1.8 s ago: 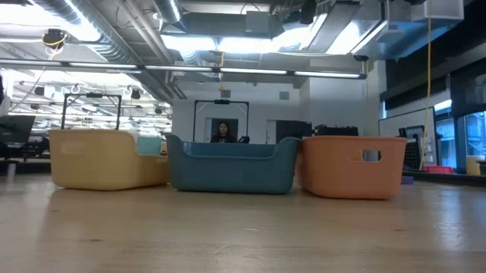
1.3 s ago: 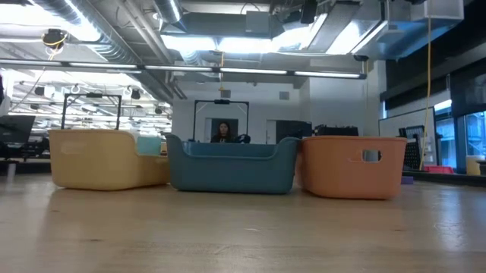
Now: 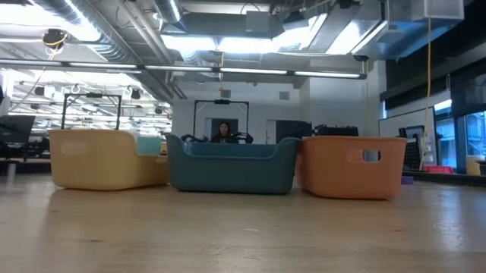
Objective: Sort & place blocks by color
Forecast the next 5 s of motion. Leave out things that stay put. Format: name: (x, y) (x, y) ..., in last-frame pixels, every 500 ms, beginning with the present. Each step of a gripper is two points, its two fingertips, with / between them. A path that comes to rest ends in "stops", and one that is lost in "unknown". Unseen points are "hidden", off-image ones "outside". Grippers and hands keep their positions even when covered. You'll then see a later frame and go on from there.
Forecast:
mint green block: hidden hidden hidden hidden (110, 101) (124, 139) (134, 144) (144, 149) (150, 152) stops
robot's left gripper: outside outside outside (131, 24)/(125, 13) (125, 114)/(115, 110) (132, 147)/(124, 146) (137, 149)/(127, 148) (149, 95)/(142, 87) outside outside outside
robot's right gripper: outside outside outside outside outside outside outside outside outside outside (353, 107)/(379, 114)

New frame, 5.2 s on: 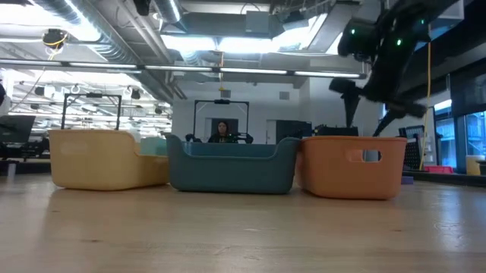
orange block: hidden hidden hidden hidden hidden hidden (308, 77) hidden hidden (330, 47) (348, 142)
robot's right gripper: (346, 125)/(370, 136) (351, 157)/(374, 166) (351, 163)/(371, 173) (352, 171)/(372, 180) (361, 175)/(373, 179) (336, 150)/(347, 155) (301, 34)/(303, 49) outside outside (331, 51)/(324, 64) (339, 151)/(333, 153)

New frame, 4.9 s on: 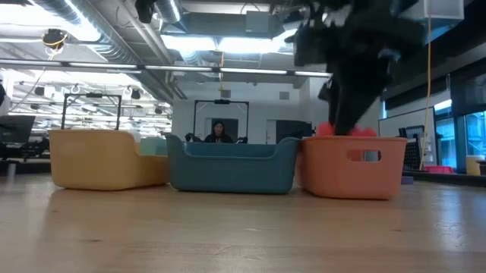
orange block: (345, 136) (355, 158) (359, 159) stops
robot's left gripper: outside outside outside outside outside outside (174, 77)/(185, 66) (146, 158)/(160, 157) (147, 174)/(161, 175) (149, 178)/(156, 179) (199, 98)/(204, 94)
robot's right gripper: (340, 134)/(333, 138) (336, 160)/(329, 160) (343, 144)/(328, 146) (377, 84)/(364, 100) outside outside outside outside stops

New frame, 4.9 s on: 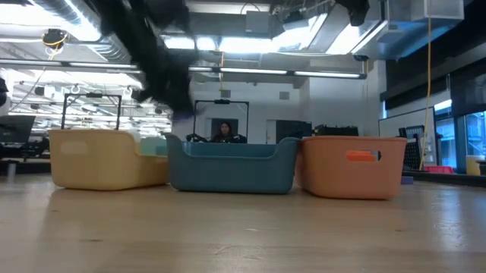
purple block: (186, 114) hidden hidden (248, 45) (238, 128) (243, 162) hidden hidden hidden hidden hidden
robot's left gripper: (188, 119)/(193, 117) outside outside outside (243, 132)/(244, 130) (236, 166)/(237, 167) (235, 167)/(236, 167) (210, 135)/(210, 133) outside outside outside

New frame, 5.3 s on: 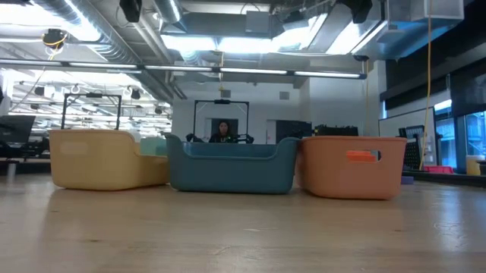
purple block: (402, 180) (402, 180) (402, 180) (402, 180) (402, 180) (401, 180) (402, 179) (383, 140) (344, 72) (322, 42) (300, 12)
robot's right gripper: outside outside (365, 107)/(397, 119) (376, 154)/(410, 168) (375, 168)/(407, 180) (382, 177)/(412, 186) (399, 182)/(411, 185) (377, 149)/(388, 151) (327, 16)/(328, 29) outside outside

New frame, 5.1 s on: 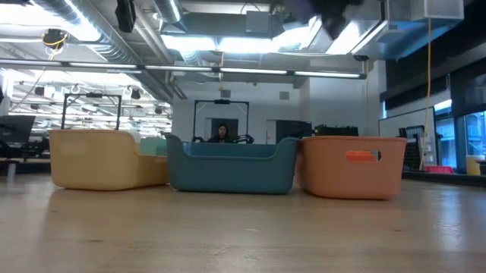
purple block: (296, 6) (234, 87) (230, 146) (234, 154) (236, 164) hidden hidden hidden hidden hidden hidden
robot's right gripper: outside/(292, 2) (232, 78)/(233, 85) (228, 144)/(230, 143) (234, 152)/(235, 150) (236, 170)/(236, 167) (234, 170)/(235, 165) (271, 88)/(266, 97) outside/(305, 10) outside outside outside

